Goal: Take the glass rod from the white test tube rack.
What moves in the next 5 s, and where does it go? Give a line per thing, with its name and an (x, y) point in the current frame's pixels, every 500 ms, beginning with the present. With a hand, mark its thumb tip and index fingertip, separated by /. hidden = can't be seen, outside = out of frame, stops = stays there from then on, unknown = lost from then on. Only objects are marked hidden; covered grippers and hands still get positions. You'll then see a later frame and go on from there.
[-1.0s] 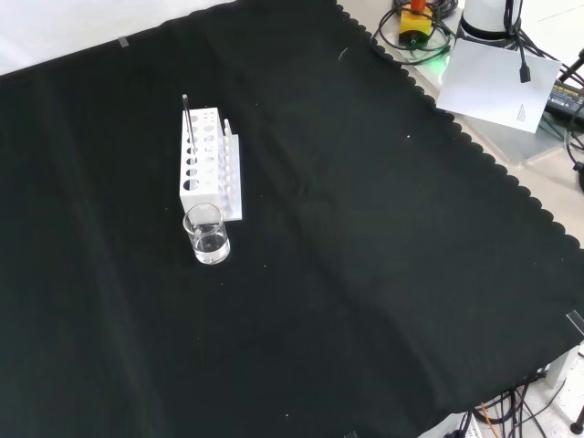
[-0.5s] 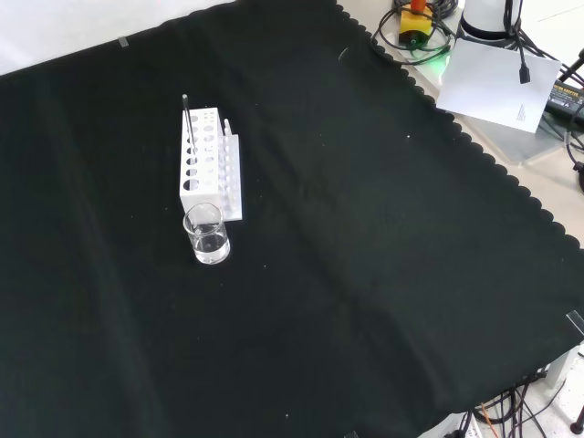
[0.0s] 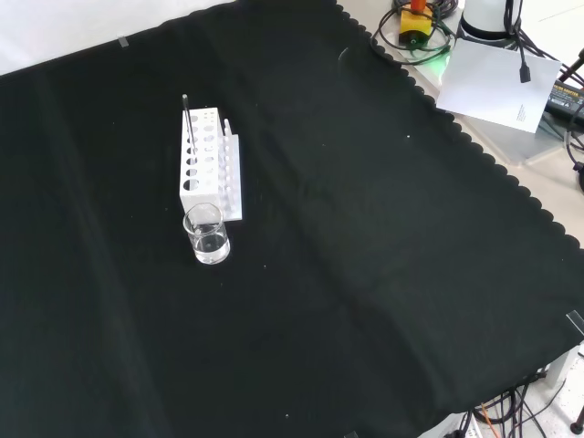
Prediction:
white robot hand: outside outside outside outside (227, 22)/(148, 7) (215, 51)/(139, 32) (210, 74)/(139, 62) (209, 90)/(144, 83) (207, 101)/(150, 98) (203, 106)/(160, 107) (199, 111)/(169, 115)

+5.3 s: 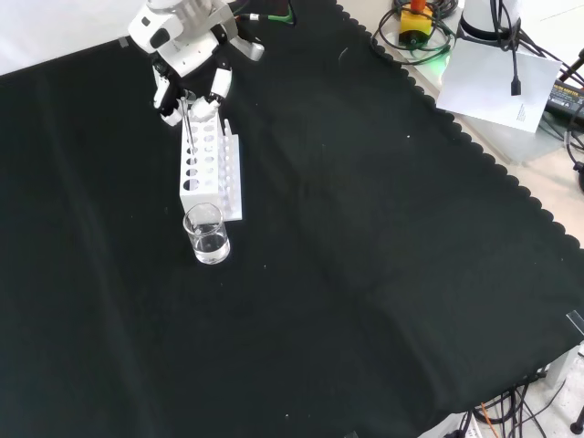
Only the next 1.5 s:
thin glass rod: (191, 141) (191, 141) (192, 127) (192, 109)
white robot hand: (196, 114)/(175, 120) (194, 113)/(181, 117) (196, 96)/(184, 99) (200, 76)/(187, 76)

